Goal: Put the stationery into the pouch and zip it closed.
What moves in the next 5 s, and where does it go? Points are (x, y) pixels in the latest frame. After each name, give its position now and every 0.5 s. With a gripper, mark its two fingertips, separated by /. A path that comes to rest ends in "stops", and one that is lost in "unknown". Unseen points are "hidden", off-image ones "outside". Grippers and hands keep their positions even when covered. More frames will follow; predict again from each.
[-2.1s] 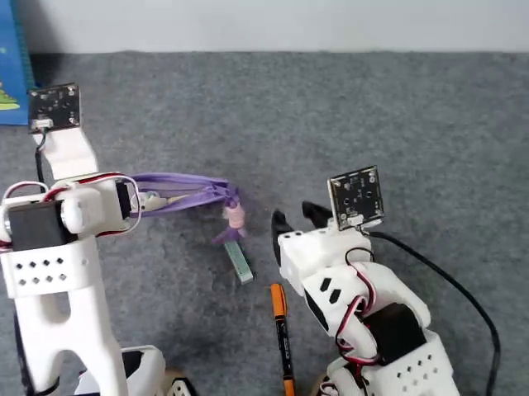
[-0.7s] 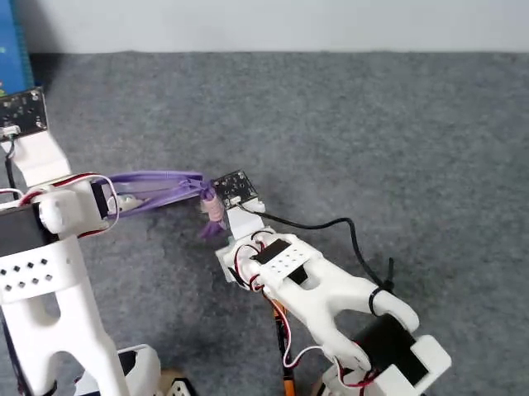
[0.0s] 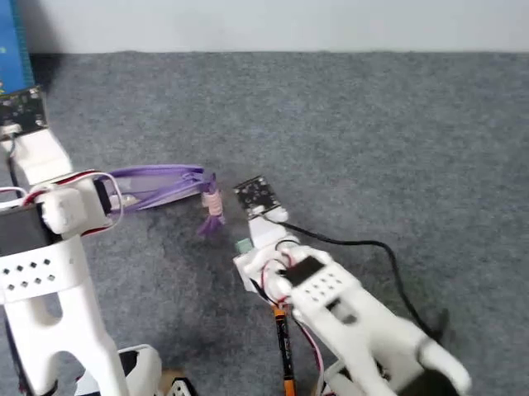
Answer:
purple mesh zipper pouch: (145, 189) (160, 183) (166, 181) (167, 181) (167, 181) (167, 183) (164, 185) stops
mint green eraser: (250, 256) (264, 235) (227, 211) (186, 167) (172, 158) (172, 185) (158, 196) (155, 197) stops
orange and black marker: (283, 342) (283, 342) (283, 342) (283, 342) (283, 342) (283, 342) (283, 342) (283, 342) (283, 342) (286, 343) (283, 327)
left gripper: (84, 188)/(93, 190) (102, 186)/(110, 189) (109, 186)/(117, 189) (110, 186)/(118, 189) (110, 186)/(118, 189) (110, 186)/(118, 189) (106, 188)/(114, 190) stops
right gripper: (246, 258)/(259, 252) (252, 237)/(271, 226) (214, 211)/(234, 195) (173, 168)/(195, 152) (160, 159)/(180, 145) (167, 161)/(195, 138) (221, 191)/(251, 172) (254, 244)/(286, 230) (267, 287)/(298, 275) (264, 300)/(285, 291) (260, 283)/(274, 277)

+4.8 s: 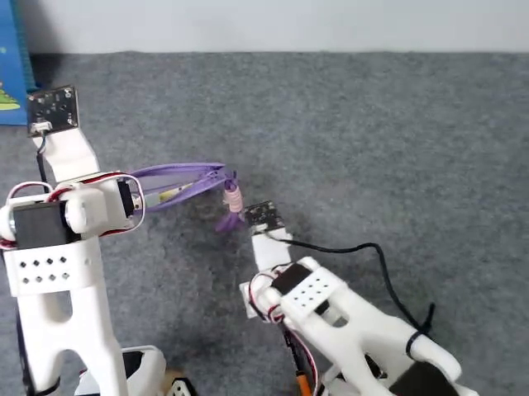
orange and black marker: (289, 343) (274, 303) (259, 263) (229, 199) (204, 159) (189, 139) (190, 152) (190, 164) (181, 192) (172, 198) (171, 195)
right gripper: (264, 299)/(278, 293) (253, 259)/(268, 252) (242, 219)/(257, 211) (220, 157)/(236, 150) (195, 111)/(212, 103) (183, 92)/(200, 83) (191, 114)/(208, 106) (199, 136)/(216, 129) (191, 173)/(212, 159) (230, 193)/(264, 176) (208, 184)/(220, 176)

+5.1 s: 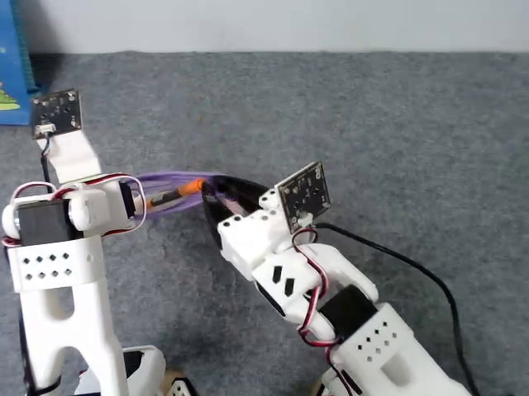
orange and black marker: (171, 195) (150, 187) (154, 191) (165, 193) (169, 196) (171, 198) (165, 194) stops
right gripper: (204, 182)/(212, 177) (165, 169)/(169, 163) (174, 178)/(180, 172) (206, 184)/(225, 174) (202, 185)/(220, 177) (188, 186)/(202, 180) (185, 189)/(209, 173) (184, 190)/(202, 179) (186, 179)/(193, 174) (189, 183)/(196, 178) (185, 191)/(208, 177)

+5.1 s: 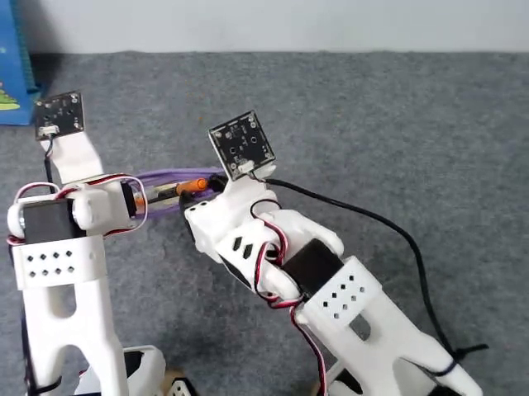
right gripper: (184, 192)/(211, 177) (175, 187)/(192, 179) (190, 196)/(213, 179) (203, 194)/(226, 177) (214, 179)/(223, 170) (191, 180)/(197, 174) (217, 186)/(223, 180) (226, 220)/(257, 200) (219, 202)/(246, 188) (224, 191)/(243, 184) (228, 191)/(243, 184)

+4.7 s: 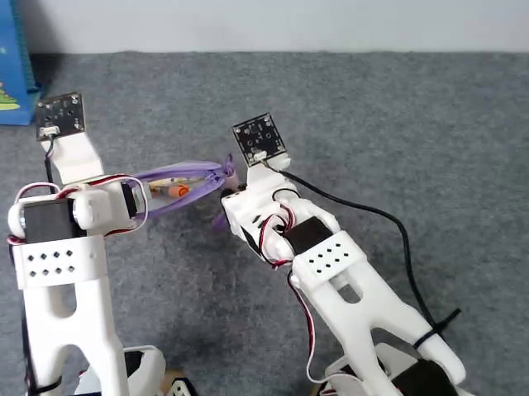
purple mesh zipper pouch: (165, 188) (165, 188) (165, 188) (165, 188) (168, 184) (202, 186) (262, 209) (296, 229) (307, 230) (311, 227) (314, 228)
orange and black marker: (168, 191) (168, 191) (168, 191) (168, 191) (171, 188) (214, 199) hidden hidden hidden hidden hidden
left gripper: (110, 191)/(118, 194) (110, 191)/(118, 194) (110, 191)/(118, 194) (110, 191)/(118, 194) (112, 183)/(126, 185) (158, 169)/(193, 176) (241, 172)/(287, 196) (252, 186)/(301, 222) (217, 210)/(263, 248) (214, 238)/(250, 284) (234, 242)/(263, 290)
right gripper: (223, 191)/(241, 185) (231, 191)/(244, 184) (225, 192)/(239, 185) (219, 194)/(235, 186) (230, 215)/(248, 203) (237, 252)/(257, 240) (251, 287)/(269, 271) (271, 290)/(289, 274) (288, 277)/(307, 263) (295, 272)/(315, 258) (297, 275)/(318, 260)

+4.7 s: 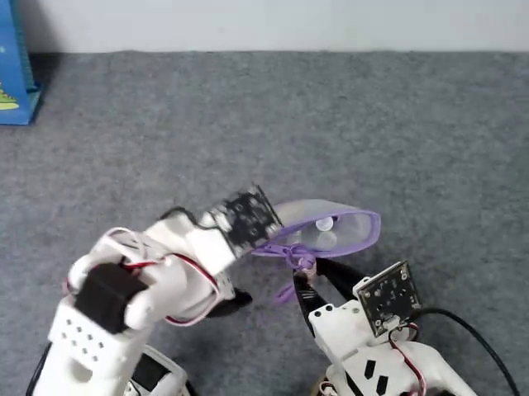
purple mesh zipper pouch: (312, 227) (315, 228) (319, 230) (321, 220) (315, 203) (309, 200) (303, 212) (304, 214) (299, 211) (294, 208) (288, 205)
left gripper: (222, 248)/(251, 299) (242, 238)/(270, 285) (263, 228)/(289, 271) (268, 230)/(280, 245) (262, 225)/(269, 232) (247, 227)/(264, 241) (246, 224)/(287, 261) (268, 229)/(285, 247) (264, 231)/(279, 245) (261, 233)/(273, 243) (257, 234)/(267, 241)
right gripper: (296, 273)/(316, 259) (299, 276)/(319, 261) (301, 278)/(322, 264) (301, 277)/(322, 262) (324, 244)/(344, 233) (331, 229)/(350, 219) (327, 236)/(345, 224) (327, 239)/(345, 228) (364, 220)/(379, 212) (401, 201)/(414, 196) (437, 182)/(448, 180)

